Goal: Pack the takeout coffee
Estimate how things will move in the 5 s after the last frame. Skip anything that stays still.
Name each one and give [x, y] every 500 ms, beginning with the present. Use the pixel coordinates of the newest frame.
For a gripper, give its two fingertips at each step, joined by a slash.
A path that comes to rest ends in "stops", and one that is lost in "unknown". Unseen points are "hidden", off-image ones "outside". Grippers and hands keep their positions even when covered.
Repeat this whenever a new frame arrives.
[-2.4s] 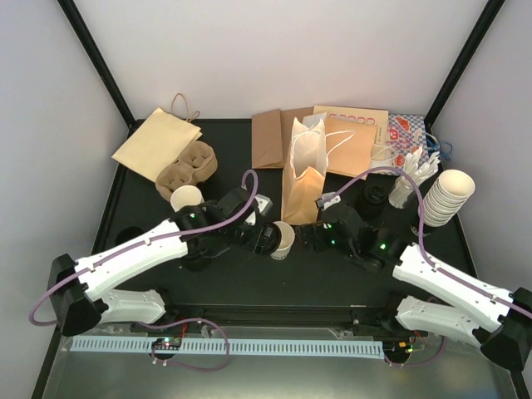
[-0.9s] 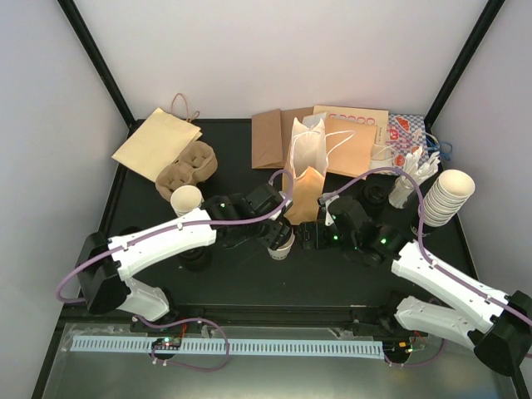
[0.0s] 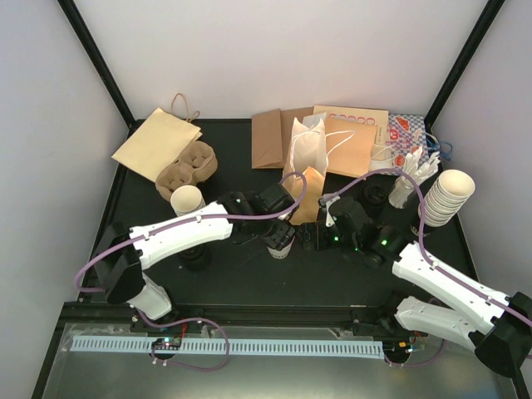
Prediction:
robot's right gripper: [295, 231]/[322, 227] [299, 231]/[327, 228] [304, 233]/[331, 233] [299, 235]/[315, 238] [294, 235]/[306, 238] [293, 236]/[303, 239] [293, 236]/[304, 239] [302, 231]/[315, 232] [300, 233]/[312, 234] [295, 235]/[305, 237] [298, 237]/[306, 239]

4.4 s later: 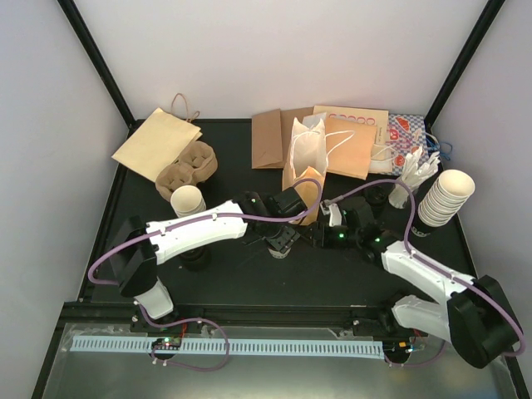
open paper bag with white handles: [304, 172] [303, 172] [303, 172] [303, 172] [303, 172] [303, 172] [300, 171] [301, 171] [297, 168] stops
robot's right gripper: [297, 234]/[307, 236] [294, 234]/[302, 236] [300, 243]/[307, 244] [295, 240]/[302, 242] [296, 240]/[302, 241] [294, 234]/[301, 236] [291, 231]/[298, 234] [291, 232]/[297, 234] [288, 230]/[294, 232] [283, 226]/[289, 228] [281, 225]/[286, 227]

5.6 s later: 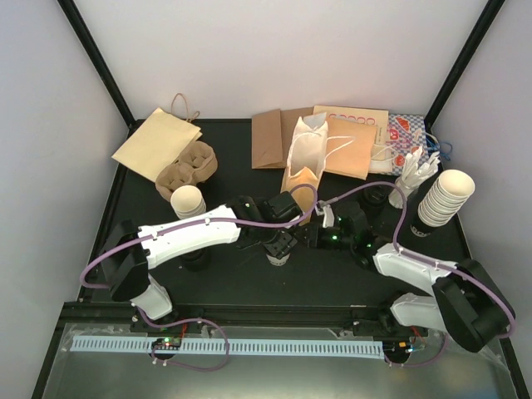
robot's left gripper: [270, 231]/[287, 247] [269, 231]/[288, 245] [269, 231]/[289, 244] [268, 231]/[289, 242] [266, 232]/[289, 240] [268, 232]/[290, 241] [267, 231]/[289, 240] [269, 231]/[291, 242] [265, 224]/[295, 238] [224, 199]/[257, 207] [237, 184]/[268, 190]
robot's right gripper: [290, 234]/[296, 235] [294, 242]/[299, 243] [298, 266]/[305, 267] [297, 258]/[304, 259] [292, 253]/[298, 254] [288, 250]/[293, 252] [287, 249]/[293, 252] [300, 243]/[311, 243] [302, 244]/[322, 241] [310, 222]/[340, 220] [342, 193]/[377, 196]

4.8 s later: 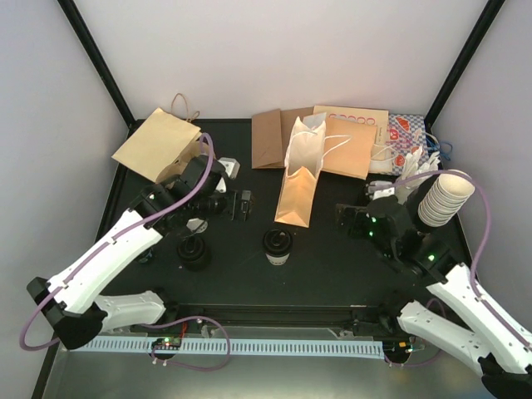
black cup lid: [277, 242] [277, 242] [277, 242] [277, 242] [277, 242] [277, 242] [277, 242] [275, 241] [240, 233] [221, 229] [214, 229]
paper coffee cup: [278, 248] [278, 248] [278, 248] [278, 248] [278, 248] [278, 248] [278, 248] [276, 247] [241, 238] [222, 235] [216, 234]
robot's left gripper: [223, 196]/[255, 202] [247, 177]/[276, 177] [251, 204]/[280, 211] [260, 233]/[288, 250] [264, 233]/[289, 248] [266, 233]/[288, 247] [264, 234]/[287, 249] [264, 233]/[285, 246] [229, 226]/[252, 235] [200, 226]/[224, 231] [199, 226]/[229, 231]
robot's right gripper: [336, 206]/[370, 208] [344, 197]/[379, 199] [320, 238]/[350, 234] [315, 233]/[344, 229] stops

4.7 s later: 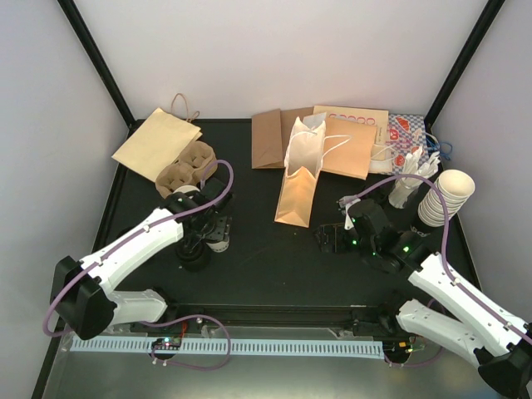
robot's left gripper: [200, 226]/[224, 230] [199, 222]/[231, 227] [176, 191]/[211, 190] [156, 161]/[189, 156] [179, 153]/[208, 155] [198, 152]/[218, 158] [200, 153]/[218, 159] [202, 157]/[214, 161] [204, 158]/[209, 160] [197, 148]/[198, 148] [185, 140]/[185, 140]
robot's right gripper: [313, 234]/[342, 230] [314, 232]/[343, 228] [313, 222]/[343, 217] [314, 224]/[344, 219] [314, 226]/[343, 220] stops

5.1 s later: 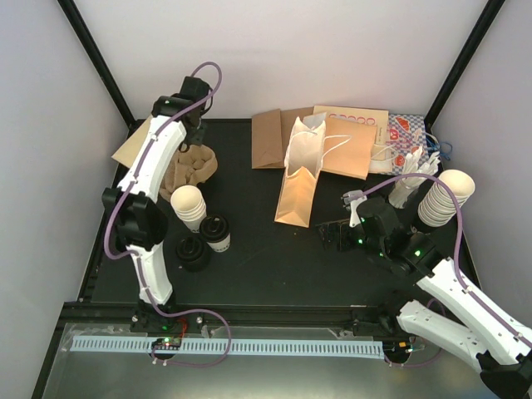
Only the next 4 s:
brown pulp cup carrier: [182, 166] [188, 166] [214, 189] [243, 225] [271, 261] [297, 275] stops
robot's left gripper: [183, 136]/[183, 136] [203, 128]/[203, 128] [233, 172]/[233, 173] [260, 223]/[260, 223] [292, 248]/[292, 248] [313, 261]/[329, 277] [255, 214]/[283, 228] [223, 193]/[253, 202] [220, 195]/[249, 203]
robot's right gripper: [316, 228]/[345, 222] [318, 228]/[347, 221] [335, 221]/[366, 219] [342, 218]/[373, 221] [344, 218]/[375, 223] [350, 221]/[382, 226] [314, 242]/[343, 237] [288, 271]/[312, 259] [286, 280]/[305, 268]

